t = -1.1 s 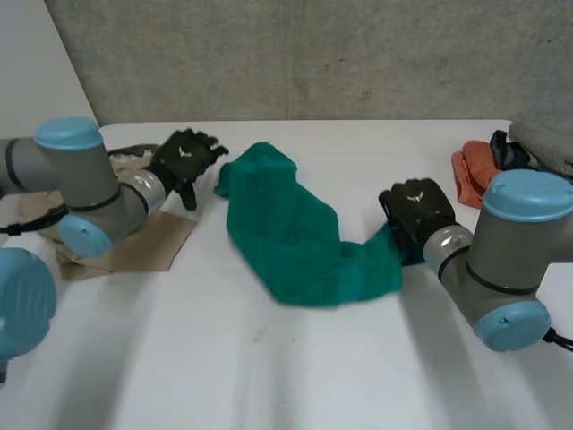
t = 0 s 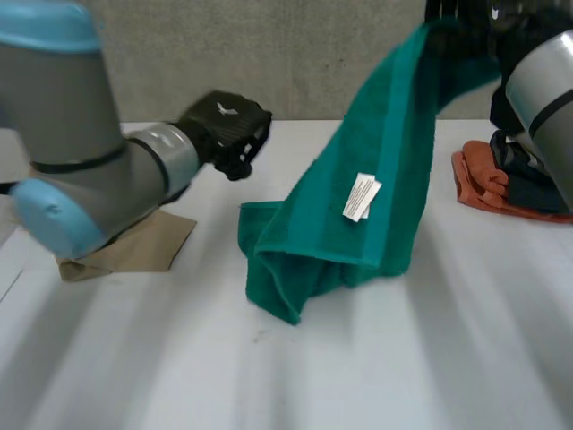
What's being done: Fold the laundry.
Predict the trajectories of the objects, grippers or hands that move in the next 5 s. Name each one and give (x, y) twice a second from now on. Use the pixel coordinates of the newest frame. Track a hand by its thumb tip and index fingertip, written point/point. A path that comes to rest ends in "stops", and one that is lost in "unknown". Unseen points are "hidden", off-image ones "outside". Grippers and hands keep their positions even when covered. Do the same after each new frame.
green towel: (354, 193) (335, 177) (337, 154) (325, 215) (306, 254) (304, 255) (298, 247) (286, 233) (312, 236) (317, 243) (327, 159)
left robot hand: (244, 174)/(248, 161) (237, 252)/(256, 221) (238, 245)/(252, 215) (238, 236)/(243, 216) (225, 253)/(239, 202) (204, 288)/(222, 227) (187, 266)/(199, 229) (176, 195)/(178, 185) (166, 222)/(176, 193) (177, 259)/(189, 215) (191, 271)/(195, 248)
right robot hand: (437, 45)/(431, 25) outside outside (425, 179)/(416, 167) (423, 186)/(417, 136) (391, 262)/(376, 202) (392, 260)/(374, 219) (428, 176)/(417, 152) (437, 192)/(426, 172) (428, 206)/(416, 186) (450, 165)/(438, 143)

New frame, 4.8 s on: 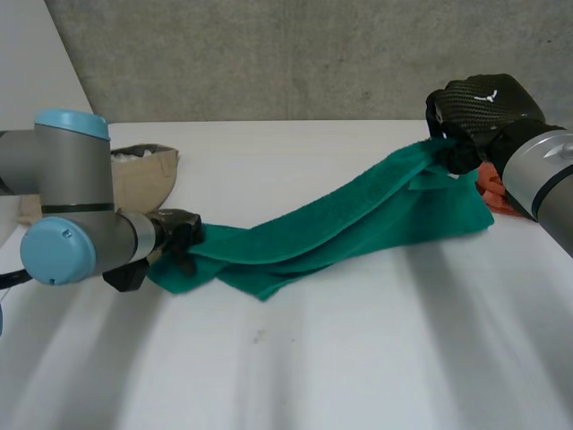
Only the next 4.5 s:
green towel: (336, 224) (313, 61) (301, 121) (307, 189) (287, 165) (250, 137) (305, 189) (316, 194) (279, 50) (304, 180)
left robot hand: (191, 271)/(195, 248) outside (158, 185)/(161, 172) (147, 167)/(152, 155) (146, 84)/(156, 71) outside (96, 176)/(107, 159) (124, 180)/(133, 170) outside (150, 201)/(154, 186)
right robot hand: (450, 165)/(438, 143) outside (410, 215)/(402, 183) (415, 233)/(411, 190) (385, 255)/(388, 195) (429, 218)/(434, 195) outside (535, 169)/(526, 154) outside (468, 202)/(470, 189)

